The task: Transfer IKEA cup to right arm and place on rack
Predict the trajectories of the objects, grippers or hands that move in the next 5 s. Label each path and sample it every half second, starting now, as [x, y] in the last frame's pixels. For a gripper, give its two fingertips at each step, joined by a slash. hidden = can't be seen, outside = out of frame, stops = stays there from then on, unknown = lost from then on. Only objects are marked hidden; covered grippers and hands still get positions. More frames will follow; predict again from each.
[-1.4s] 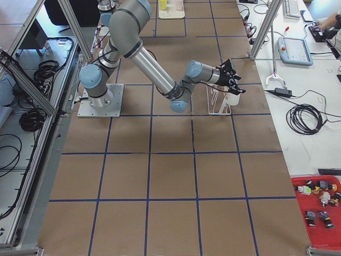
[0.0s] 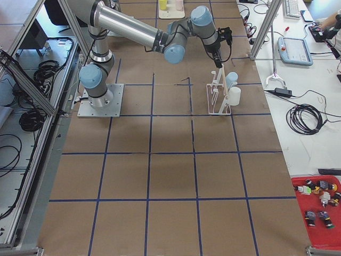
robot's right gripper: [218, 54]/[220, 67] [198, 40]/[200, 52] [190, 32]/[191, 44] [185, 31]/[186, 40] [181, 34]/[182, 43] [180, 34]/[181, 44] [183, 32]/[183, 42] stops

